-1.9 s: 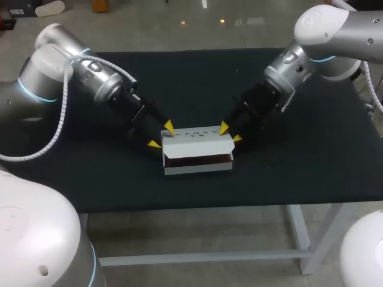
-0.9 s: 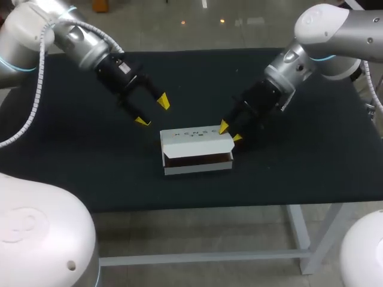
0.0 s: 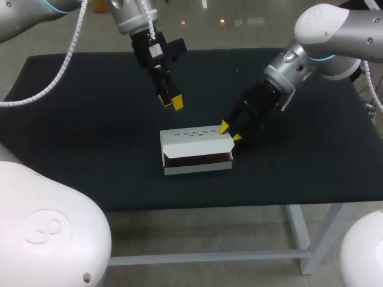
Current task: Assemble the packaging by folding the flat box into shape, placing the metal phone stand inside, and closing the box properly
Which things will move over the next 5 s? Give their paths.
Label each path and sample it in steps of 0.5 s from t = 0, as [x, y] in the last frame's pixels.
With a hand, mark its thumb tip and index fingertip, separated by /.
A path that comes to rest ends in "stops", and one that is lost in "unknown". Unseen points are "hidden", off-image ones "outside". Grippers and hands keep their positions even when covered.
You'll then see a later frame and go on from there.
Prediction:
robot's left gripper: [171, 102] [174, 102] [177, 115] [182, 118] [184, 133] [184, 138] [184, 140] [184, 141] [186, 140] [185, 142] [187, 143]

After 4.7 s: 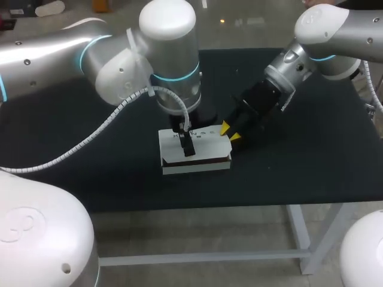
robot's left gripper: [187, 142] [186, 143] [189, 143] [192, 143] [192, 143] [192, 145] [193, 147] [193, 151] [194, 153] stops

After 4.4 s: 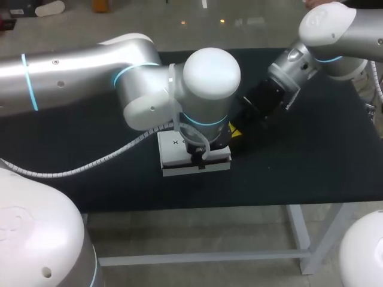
human hand: [314, 7]/[306, 7] [315, 8]/[308, 8] [317, 10]/[309, 8] [320, 8]/[314, 7] [324, 7]/[318, 6] [316, 10]/[308, 8] [313, 12]/[304, 8] [313, 12]/[304, 8] [313, 11]/[305, 8] [314, 9]/[307, 7] [315, 8]/[308, 6]
robot's left gripper: [194, 154] [194, 155] [194, 155] [194, 155] [194, 155] [195, 156] [194, 156] [178, 149] [173, 151] [173, 153] [170, 154]
robot's right gripper: [232, 135] [229, 138] [230, 146] [230, 149] [230, 151] stops

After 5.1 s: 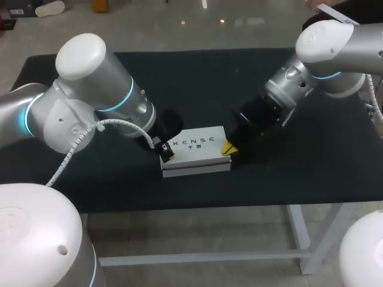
human hand: [315, 8]/[309, 5] [318, 12]/[310, 11] [321, 16]/[312, 17] [323, 18]/[313, 20] [329, 17]/[320, 18] [331, 16]/[322, 17] outside outside outside [343, 13]/[347, 12] [350, 16]/[355, 23]
robot's left gripper: [170, 155] [169, 156] [169, 161] [170, 159] [171, 161] [175, 159] [182, 160] [186, 173] [190, 173] [202, 183] [204, 182]
robot's right gripper: [228, 152] [228, 153] [228, 157] [227, 153] [229, 157] [230, 152] [242, 124] [266, 106] [270, 107] [283, 104] [279, 97]

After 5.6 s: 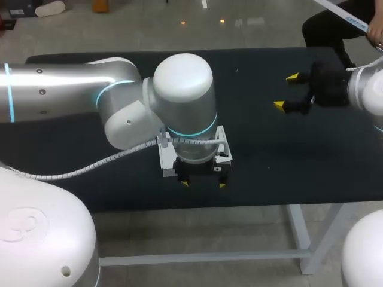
white cardboard box: [195, 151] [195, 151] [193, 147] [192, 138] [191, 128] [189, 118] [189, 109] [188, 101] [189, 93] [190, 86] [191, 83]
human hand: [369, 33]/[375, 43] [369, 31]/[374, 41] [369, 31]/[374, 41] [352, 26]/[356, 34] [331, 19]/[335, 26] [309, 12]/[313, 18] outside outside [252, 10]/[254, 17] outside outside
robot's left gripper: [203, 181] [204, 176] [198, 167] [195, 159] [193, 147] [190, 135] [188, 125] [186, 116] [187, 106] [189, 100] [189, 97]

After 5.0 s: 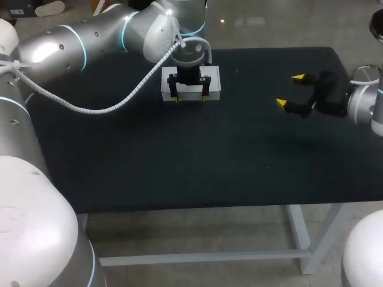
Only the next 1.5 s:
robot's left gripper: [189, 97] [192, 95] [181, 97] [170, 97]

